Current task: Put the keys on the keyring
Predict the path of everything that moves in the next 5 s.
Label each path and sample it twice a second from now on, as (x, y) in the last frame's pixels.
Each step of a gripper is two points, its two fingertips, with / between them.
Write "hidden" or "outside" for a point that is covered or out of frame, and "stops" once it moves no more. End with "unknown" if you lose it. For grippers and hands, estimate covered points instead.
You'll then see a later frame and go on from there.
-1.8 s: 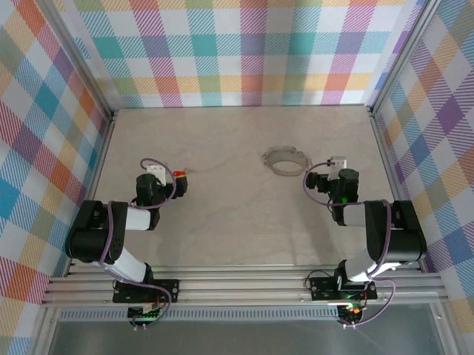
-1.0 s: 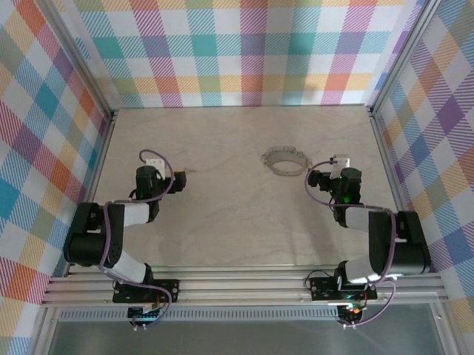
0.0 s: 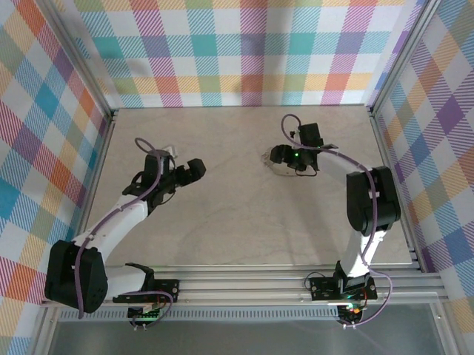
large metal keyring: (287, 161) (287, 161) (273, 173) (257, 187) (241, 200) stops
robot's left gripper: (181, 175)/(201, 166) (197, 176)/(218, 169) (200, 177)/(221, 171) (200, 174)/(221, 168) (199, 175)/(220, 169) (200, 202)/(222, 196) (204, 203)/(226, 198) (210, 198)/(231, 193) (212, 198)/(234, 192) stops
robot's right gripper: (273, 157)/(287, 162) (270, 163)/(283, 166) (261, 170)/(273, 173) (224, 196)/(237, 196) (246, 200)/(264, 201) (258, 213)/(273, 214) (253, 202)/(266, 203) (260, 210)/(271, 212) (256, 208)/(265, 209) (257, 208)/(267, 209) (260, 206)/(269, 208)

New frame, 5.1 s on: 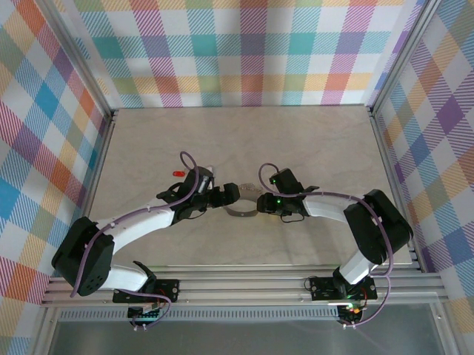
robot's left gripper: (215, 198)/(236, 193) (215, 198)/(237, 193) (215, 198)/(237, 193) (215, 198)/(237, 193) (211, 195)/(234, 191) (206, 192)/(229, 188) stops

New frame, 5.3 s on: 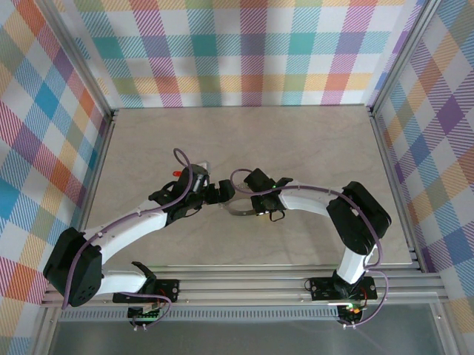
large metal keyring: (242, 200) (242, 200) (242, 200) (242, 200) (243, 196) (244, 189) (245, 178) (251, 163) (251, 152) stops
robot's left gripper: (206, 191)/(230, 187) (207, 190)/(230, 186) (207, 190)/(230, 186) (207, 190)/(230, 186) (204, 191)/(227, 186) (193, 168)/(219, 163) (199, 152)/(225, 150) (214, 137)/(231, 135) (232, 127)/(241, 127) (238, 127)/(244, 128) (244, 127)/(248, 128)
robot's right gripper: (262, 206)/(265, 205) (263, 204)/(265, 204) (263, 204)/(265, 204) (263, 205)/(265, 204) (263, 201)/(263, 201) (257, 171)/(257, 171) (252, 162)/(252, 162) (256, 140)/(256, 140) (256, 130)/(256, 130) (257, 123)/(257, 123) (254, 126)/(254, 126)

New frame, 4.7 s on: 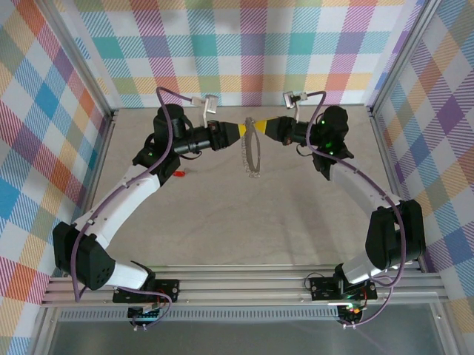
large metal keyring: (251, 148) (249, 155) (258, 152) (253, 151) (248, 158) (254, 154) (258, 153) (259, 155) (257, 155) (259, 149) (263, 143)
robot's left gripper: (241, 128)/(245, 129) (245, 126)/(249, 127) (247, 126)/(251, 127) (251, 128)/(255, 129) (254, 129)/(257, 129) (252, 130)/(257, 131) (253, 130)/(256, 130) (256, 130)/(257, 130) (254, 133)/(254, 133) (254, 124)/(254, 124) (261, 121)/(261, 121)
robot's right gripper: (257, 124)/(257, 124) (252, 129)/(252, 128) (256, 129)/(256, 129) (256, 129)/(256, 129) (256, 132)/(256, 132) (257, 130)/(257, 130) (257, 130)/(257, 130) (258, 130)/(258, 130) (270, 126)/(272, 125) (280, 128)/(282, 127) (280, 136)/(283, 135)

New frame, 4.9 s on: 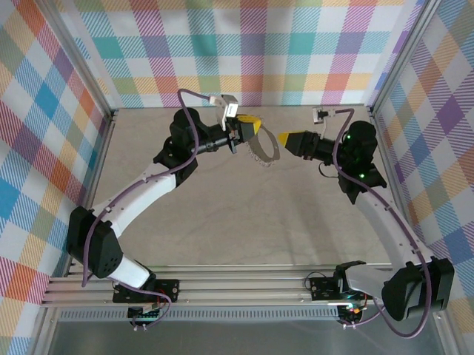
large metal keyring: (263, 143) (261, 146) (262, 150) (264, 152) (264, 150) (263, 149) (261, 151) (259, 150) (262, 140) (263, 128) (262, 126)
robot's left gripper: (260, 122)/(260, 122) (263, 123)/(263, 123) (265, 126)/(265, 127) (265, 127)/(265, 127) (265, 127)/(265, 127) (265, 126)/(265, 127) (264, 126)/(264, 126) (257, 114)/(262, 123) (242, 104)/(254, 111) (240, 99)/(248, 103) (245, 94)/(250, 96)
robot's right gripper: (280, 136)/(282, 135) (279, 132)/(281, 130) (278, 127)/(278, 125) (275, 123)/(274, 121) (270, 125)/(270, 123) (269, 126)/(269, 125) (268, 126)/(268, 126) (266, 123)/(266, 122) (269, 114)/(269, 114) (267, 95)/(267, 95) (266, 96)/(266, 96)

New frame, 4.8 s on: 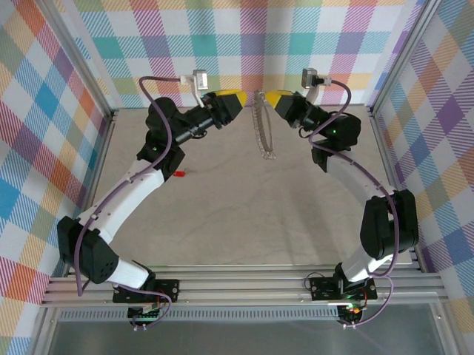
large metal keyring: (263, 125) (261, 126) (260, 128) (262, 130) (263, 126) (261, 131) (263, 129) (265, 136) (266, 147) (264, 154) (269, 158)
robot's left gripper: (239, 92)/(245, 94) (250, 95)/(253, 98) (257, 97)/(260, 98) (259, 98)/(261, 100) (260, 100)/(262, 101) (263, 102)/(264, 102) (262, 100)/(263, 100) (263, 101)/(263, 101) (266, 122)/(266, 122) (267, 124)/(267, 124) (269, 131)/(269, 132)
robot's right gripper: (267, 95)/(267, 95) (266, 98)/(266, 98) (267, 100)/(267, 100) (267, 100)/(267, 99) (267, 100)/(267, 99) (267, 100)/(267, 100) (267, 100)/(267, 100) (268, 100)/(267, 100) (281, 106)/(282, 103) (283, 140)/(288, 136) (284, 141)/(286, 137)

